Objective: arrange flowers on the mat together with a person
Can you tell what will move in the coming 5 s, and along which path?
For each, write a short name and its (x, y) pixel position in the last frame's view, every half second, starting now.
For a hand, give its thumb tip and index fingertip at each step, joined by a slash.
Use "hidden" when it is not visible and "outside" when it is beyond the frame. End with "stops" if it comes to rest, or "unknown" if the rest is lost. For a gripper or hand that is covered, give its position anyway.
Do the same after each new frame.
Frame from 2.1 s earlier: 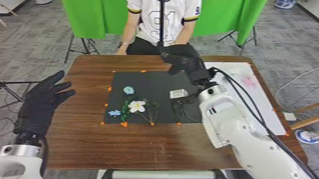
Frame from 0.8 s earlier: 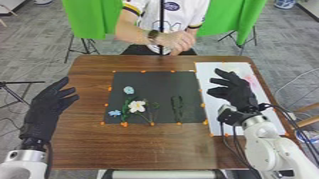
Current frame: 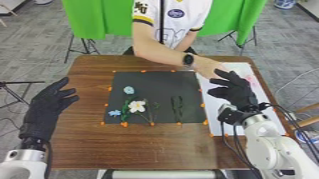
pink flower: (249, 81) (249, 81) (249, 81) (249, 81) (249, 81) hidden hidden (248, 81) (246, 82) (239, 76) (191, 63)
right robot hand: (208, 92)/(215, 71) (207, 93)/(213, 71) (207, 93)/(213, 72) (208, 94)/(213, 72) (219, 94)/(220, 73) (237, 92)/(234, 75) (243, 89)/(240, 80) (247, 88)/(242, 85) (245, 87)/(241, 85) (241, 81)/(236, 77) (193, 69)/(189, 64)
human hand on the left: (221, 77)/(228, 76) (154, 95)/(151, 102) (149, 49)/(144, 51) (134, 54)/(128, 56) (125, 57)/(120, 59) stops

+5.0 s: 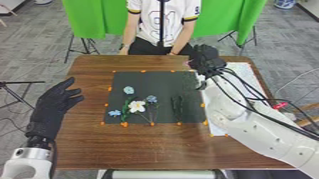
pink flower: (191, 63) (174, 84) (172, 91) (170, 95) stops
cream flower: (233, 71) (233, 71) (233, 71) (233, 71) (233, 71) hidden (233, 71) (233, 71) (220, 73) (204, 87) (192, 106)
left robot hand: (71, 91)/(74, 79) (71, 92)/(74, 80) (71, 91)/(74, 78) (72, 91)/(75, 78) (71, 93)/(74, 80) (69, 94)/(72, 81) (67, 98)/(70, 86) (66, 103)/(69, 91) (67, 102)/(70, 89) stops
right robot hand: (193, 69)/(189, 64) (176, 88)/(171, 82) (174, 94)/(168, 86) (174, 95)/(167, 83) (183, 88)/(176, 73) (211, 83)/(206, 63) (216, 99)/(220, 77) (219, 102)/(224, 80) (217, 103)/(222, 81) stops
human hand on the left: (126, 57)/(121, 60) (126, 57)/(121, 60) (126, 57)/(121, 60) (126, 57)/(121, 60) (126, 57)/(121, 60) (127, 56)/(122, 59) (136, 52)/(134, 55) (209, 56)/(213, 57) (210, 66)/(213, 68) (202, 83)/(205, 87) (179, 92)/(180, 96)

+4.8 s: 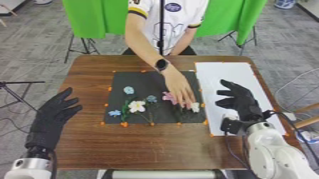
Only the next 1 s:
human hand on the left: (190, 100)/(193, 104) (161, 80)/(160, 84) (132, 60)/(127, 63)

